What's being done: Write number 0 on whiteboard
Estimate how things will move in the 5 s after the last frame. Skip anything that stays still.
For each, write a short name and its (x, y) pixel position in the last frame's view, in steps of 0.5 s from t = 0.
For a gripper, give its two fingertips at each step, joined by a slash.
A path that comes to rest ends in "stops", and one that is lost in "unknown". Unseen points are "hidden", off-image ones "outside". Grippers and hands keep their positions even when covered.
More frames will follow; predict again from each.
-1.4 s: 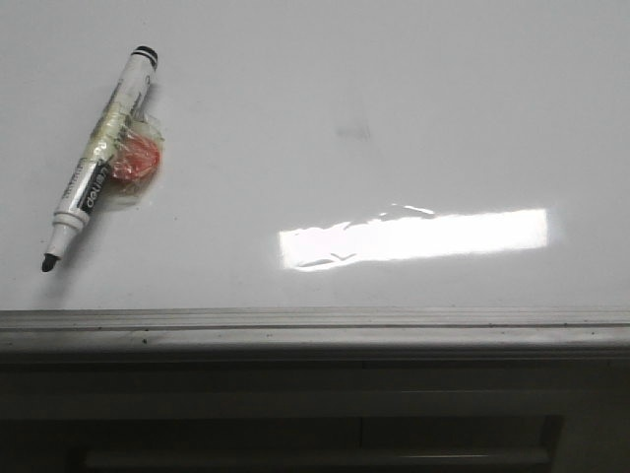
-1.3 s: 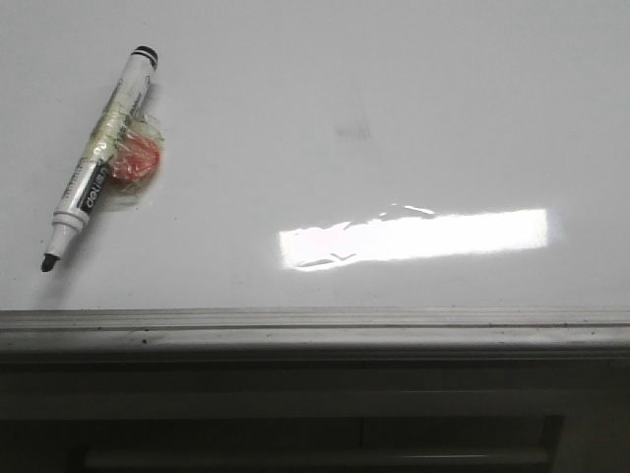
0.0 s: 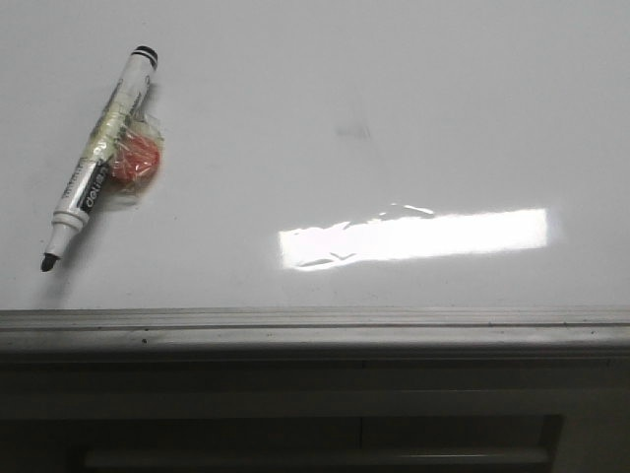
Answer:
white marker with taped red magnet: (107, 155) (107, 155) (107, 155) (116, 157) (170, 135) (247, 16) (250, 20) (260, 35) (480, 19) (577, 1) (519, 8)
left gripper: outside outside outside (107, 172)/(44, 183) (144, 230)/(124, 216) (187, 147)/(208, 99) (174, 162)/(204, 108) (155, 160)/(186, 104) outside outside outside

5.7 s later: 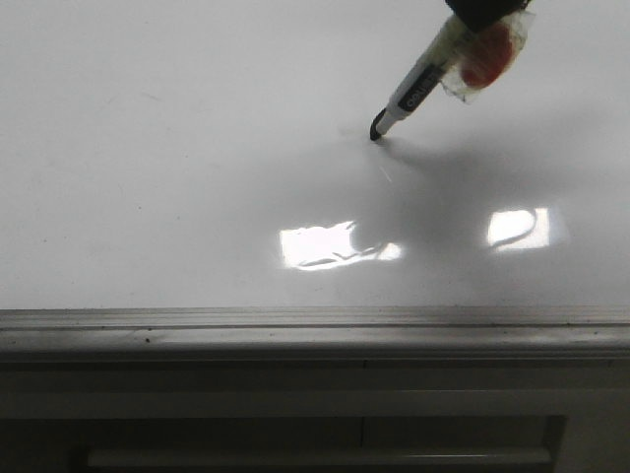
white marker with taped red magnet: (457, 45) (573, 54) (565, 39) (526, 19) (508, 12) (497, 10) (493, 4) (469, 0) (417, 0) hidden hidden
right gripper: (465, 20)/(478, 12) (583, 25)/(597, 17) outside outside outside outside outside outside outside outside outside

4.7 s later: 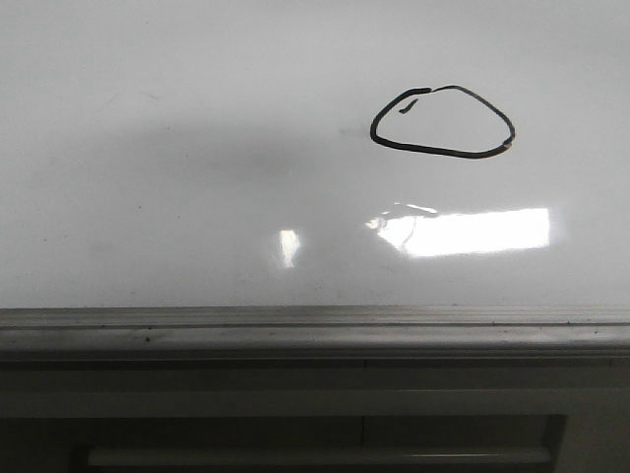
white marker with taped red magnet: hidden hidden hidden hidden hidden hidden (141, 44) (155, 99) (168, 154) stops
left gripper: outside outside outside outside outside outside (187, 116)/(157, 128) (212, 101)/(155, 119) (224, 73)/(135, 98) (170, 22)/(63, 46) outside

